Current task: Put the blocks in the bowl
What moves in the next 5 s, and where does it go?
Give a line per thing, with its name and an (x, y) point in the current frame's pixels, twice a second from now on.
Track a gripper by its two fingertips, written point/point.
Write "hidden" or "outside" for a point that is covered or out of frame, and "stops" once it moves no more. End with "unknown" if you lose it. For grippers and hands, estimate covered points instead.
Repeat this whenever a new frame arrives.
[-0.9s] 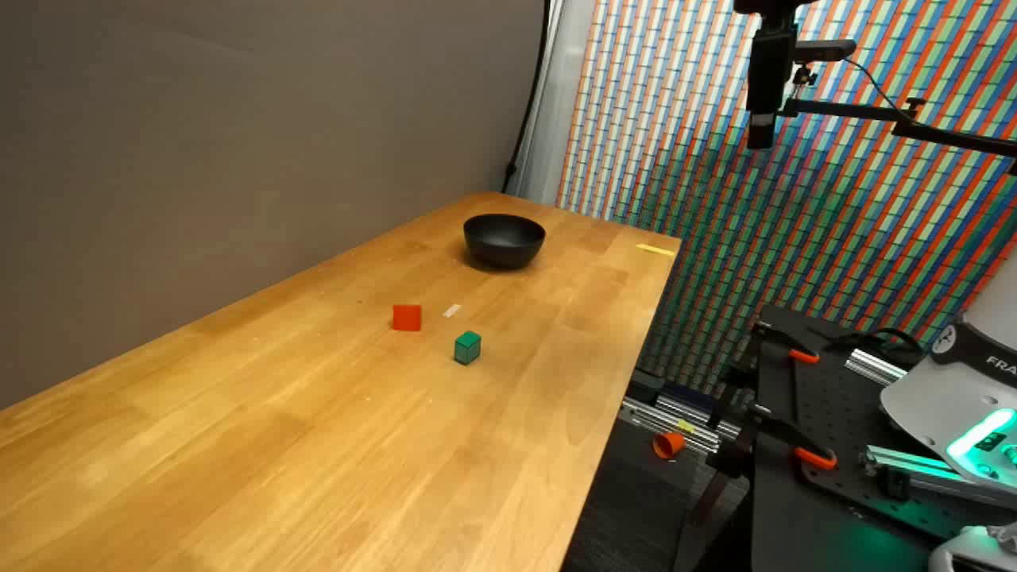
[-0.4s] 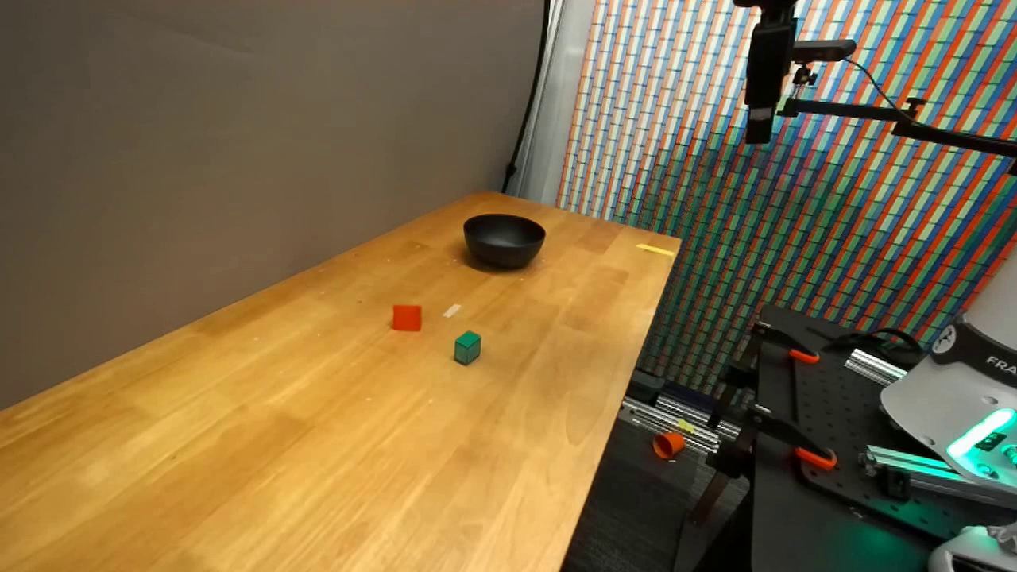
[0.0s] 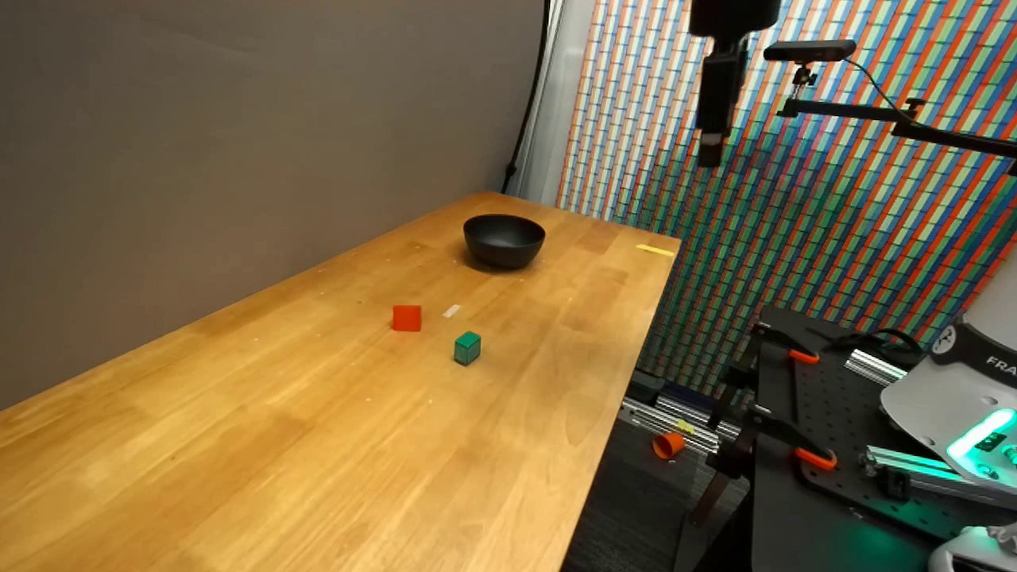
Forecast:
green block: (467, 348) (467, 348) (467, 348) (467, 348) (467, 347) (469, 340) (474, 308) (484, 246) (489, 245) stops
gripper: (716, 136)/(706, 164) (587, 229)/(571, 256) (522, 300)/(502, 333) (497, 325)/(474, 359) (487, 329)/(469, 359) (486, 331)/(474, 349) (489, 304)/(479, 320) (502, 218)/(492, 235) (524, 183)/(510, 205) (510, 202)/(482, 236) (468, 246)/(435, 273)

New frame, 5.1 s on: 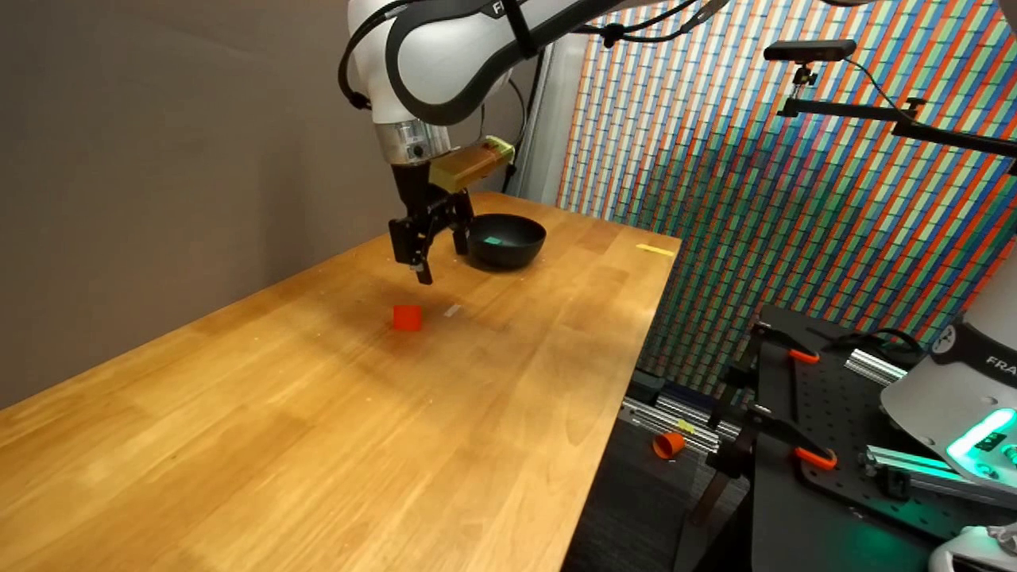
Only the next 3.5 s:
red block: (407, 318) (406, 318) (399, 318) (399, 318) (404, 304) (429, 272) (475, 222) (514, 203)
gripper: (463, 253)/(430, 280) (430, 304)/(404, 329) (423, 312)/(410, 337) (419, 303)/(410, 327) (411, 311)/(406, 326) (427, 247)/(422, 259) (479, 199)/(471, 211) (530, 200)/(521, 212)

